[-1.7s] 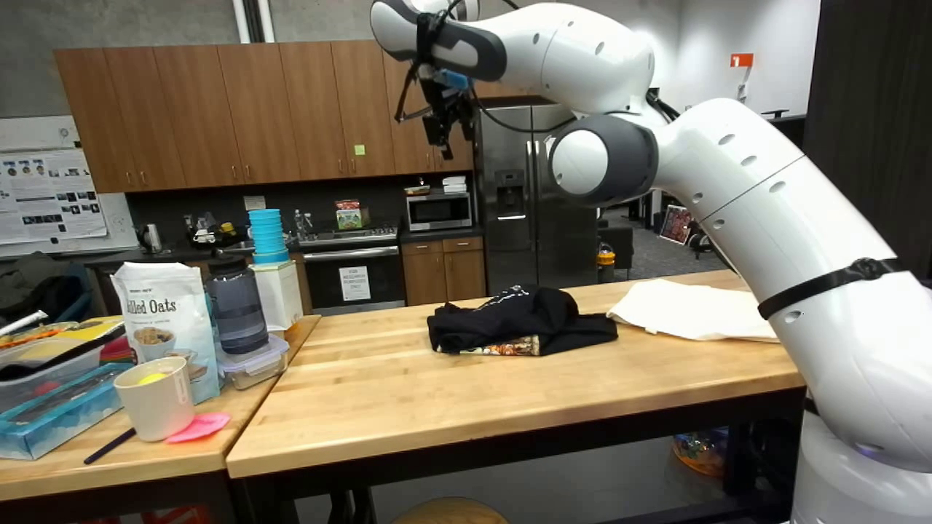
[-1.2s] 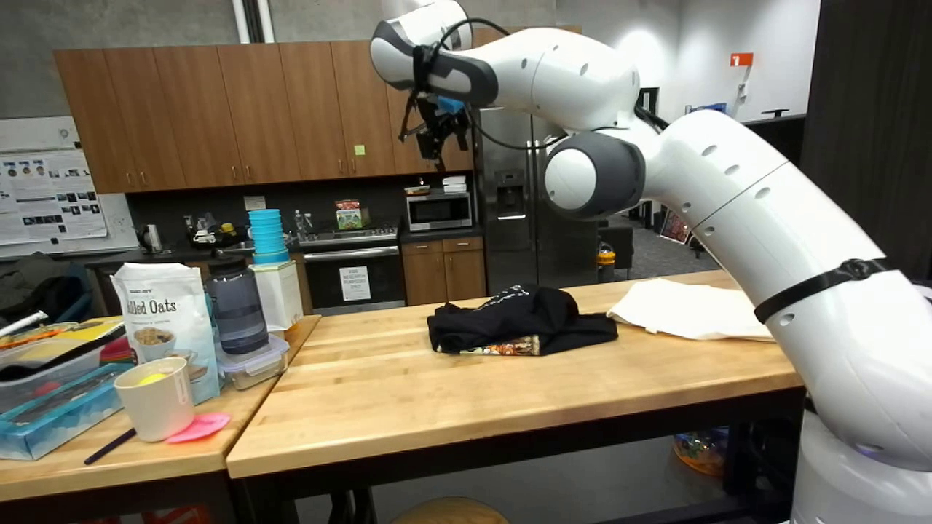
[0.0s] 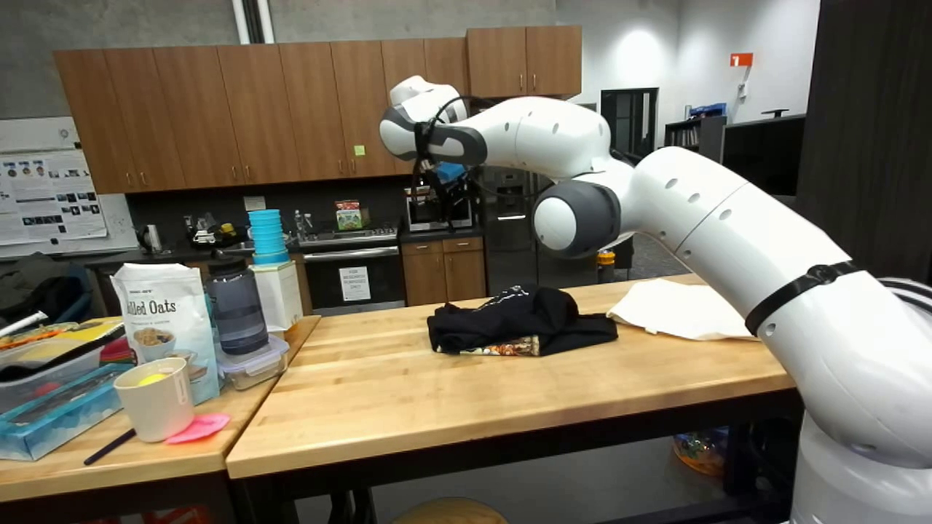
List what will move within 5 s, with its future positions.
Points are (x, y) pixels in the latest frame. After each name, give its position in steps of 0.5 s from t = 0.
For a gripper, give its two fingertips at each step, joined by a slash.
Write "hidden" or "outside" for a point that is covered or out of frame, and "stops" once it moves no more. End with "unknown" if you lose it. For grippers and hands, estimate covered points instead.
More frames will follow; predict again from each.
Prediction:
gripper: (478, 215)/(454, 232) (479, 231)/(455, 246) (456, 249)/(431, 255) (450, 256)/(425, 252) (466, 261)/(441, 255) (460, 253)/(437, 244) (463, 247)/(441, 237) (484, 266)/(462, 256) (489, 270)/(469, 266) (486, 260)/(468, 271) (503, 254)/(484, 270)

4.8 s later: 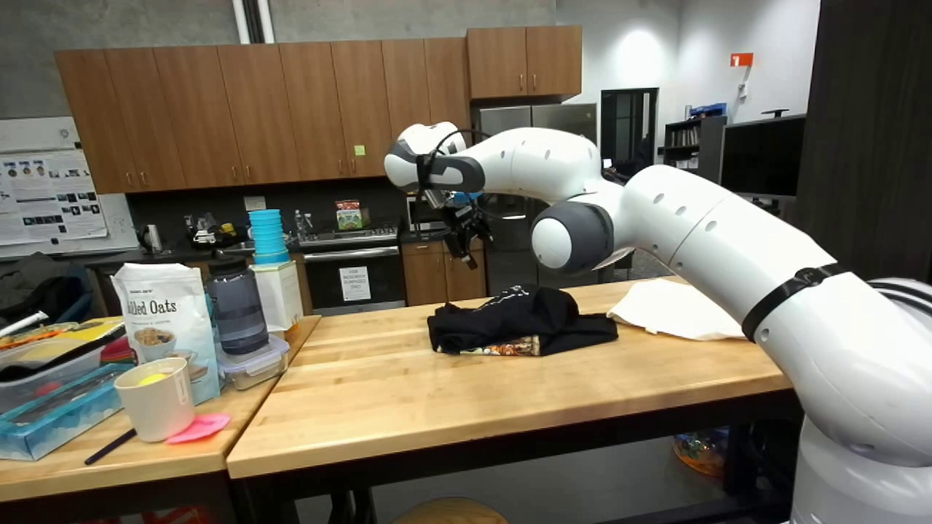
gripper: (494, 253)/(476, 269) (520, 258)/(500, 277) (542, 268)/(522, 289) (557, 277)/(536, 300) (547, 298)/(521, 316) (542, 305)/(515, 320) (527, 318)/(497, 329) (495, 317)/(468, 326) (471, 291)/(445, 300) (478, 265)/(459, 283) (490, 265)/(475, 289)

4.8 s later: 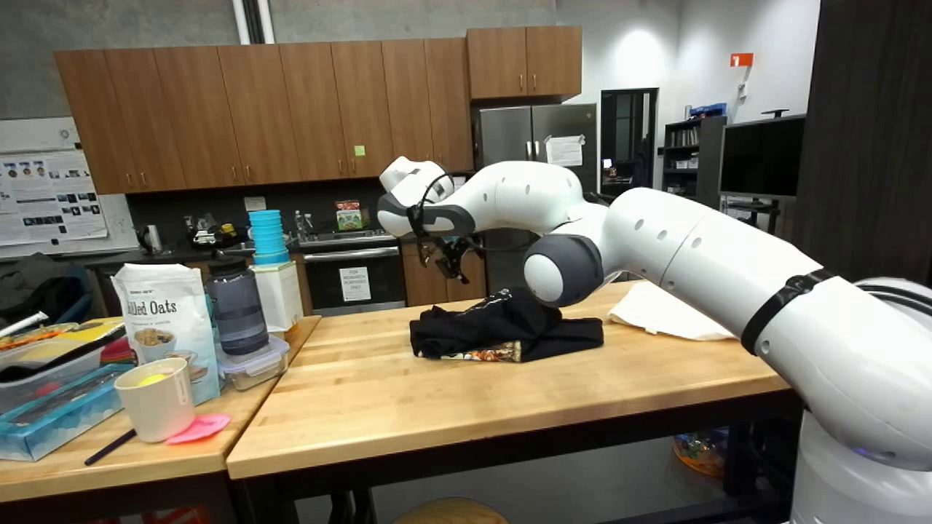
gripper: (484, 259)/(468, 282) (501, 280)/(486, 305) (508, 299)/(488, 320) (496, 320)/(471, 331) (472, 331)/(445, 333) (452, 322)/(429, 324) (420, 322)/(406, 325) (413, 318)/(411, 325) (418, 309)/(417, 321) (432, 312)/(427, 323) (439, 318)/(429, 326)

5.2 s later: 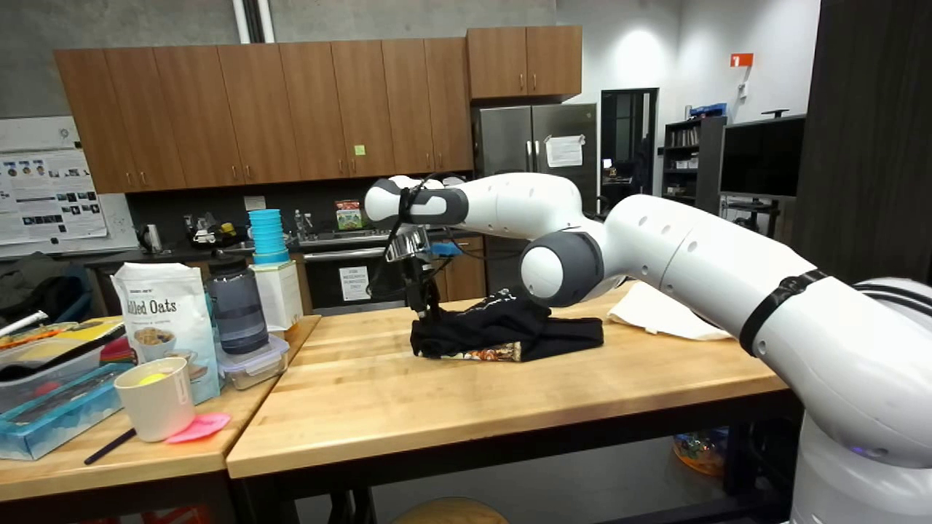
black printed sweatshirt: (504, 327) (504, 327) (503, 328) (503, 329) (495, 326) (467, 315) (444, 306) (458, 307) (469, 310) (473, 320) (475, 328)
gripper: (437, 321)/(427, 328) (440, 334)/(430, 340) (443, 343)/(434, 350) (442, 346)/(438, 350) (429, 338)/(428, 339) (398, 283)/(396, 284) (429, 227)/(428, 228) (480, 236)/(478, 238) (492, 263)/(490, 265) (493, 290)/(490, 291) (503, 316)/(501, 317)

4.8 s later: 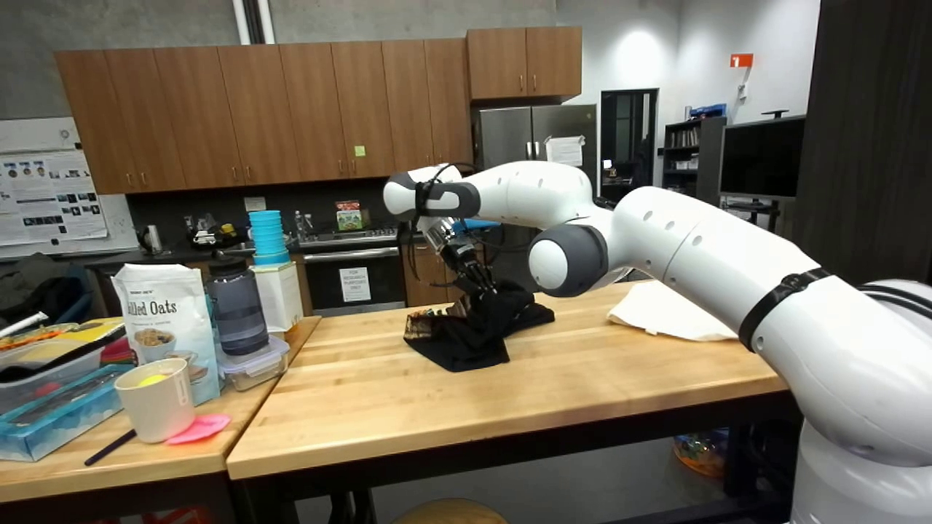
gripper: (498, 307)/(496, 307) (506, 323)/(504, 324) (502, 314)/(491, 318) (487, 280)/(469, 293) (481, 267)/(467, 287) (490, 278)/(477, 300) (496, 304)/(478, 321) (485, 322)/(462, 326) (468, 323)/(444, 317) (473, 297)/(454, 304) (492, 272)/(480, 292)

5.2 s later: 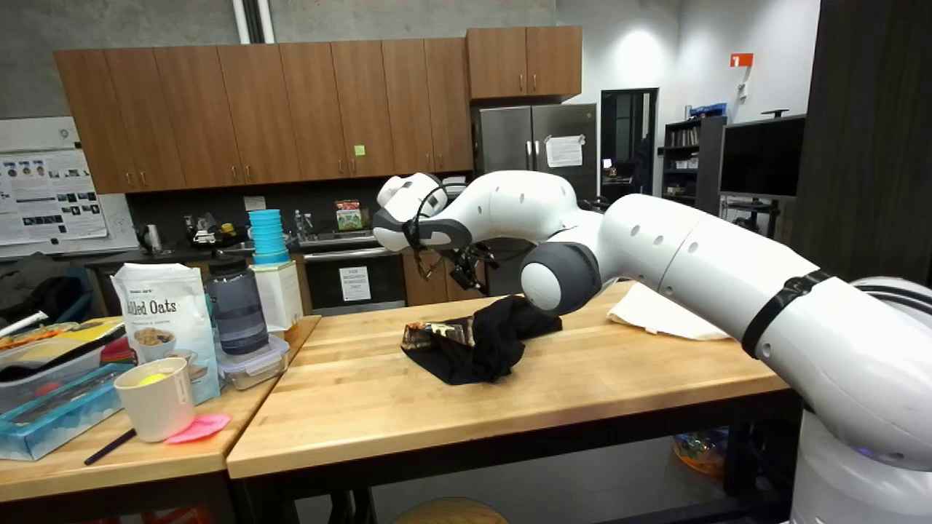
black printed sweatshirt: (481, 339) (481, 340) (481, 342) (481, 342) (481, 342) (481, 342) (481, 343) (479, 344) (452, 341) (435, 340) (419, 339)
gripper: (498, 269)/(487, 292) (506, 293)/(492, 315) (496, 313)/(475, 325) (480, 321)/(456, 321) (469, 320)/(445, 316) (480, 319)/(459, 321) (496, 324)/(478, 331) (499, 335)/(486, 346) (473, 337)/(460, 345) (433, 329)/(424, 337) (403, 294)/(399, 303)

